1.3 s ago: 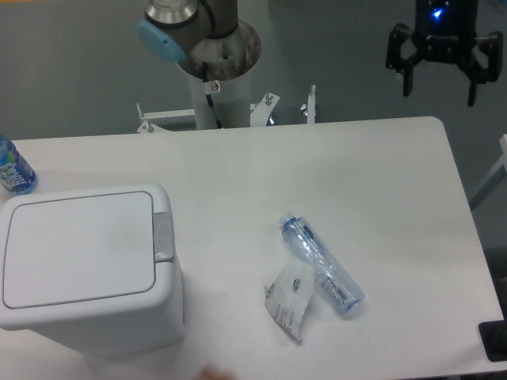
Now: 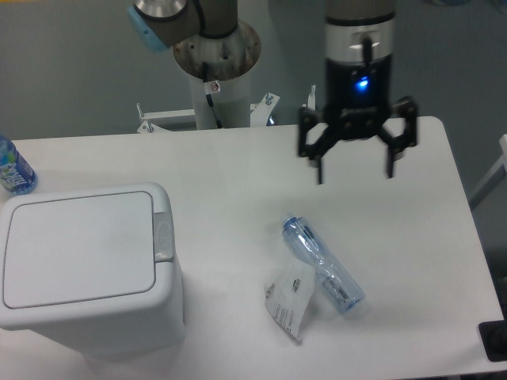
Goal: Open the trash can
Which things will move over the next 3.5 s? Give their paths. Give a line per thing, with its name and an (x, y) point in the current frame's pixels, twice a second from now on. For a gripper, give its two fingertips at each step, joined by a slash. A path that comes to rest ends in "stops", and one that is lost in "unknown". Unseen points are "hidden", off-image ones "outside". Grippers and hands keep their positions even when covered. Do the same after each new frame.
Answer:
white trash can lid: (79, 249) (79, 249) (79, 249) (79, 249) (79, 249) (79, 249) (78, 246) (32, 239)
gripper: (391, 172)/(327, 180) (292, 212)/(229, 213) (256, 229)/(194, 228) (243, 237)/(182, 235) (240, 240)/(178, 238) (232, 242)/(171, 240) (233, 243)/(171, 240) (234, 246)/(173, 244)

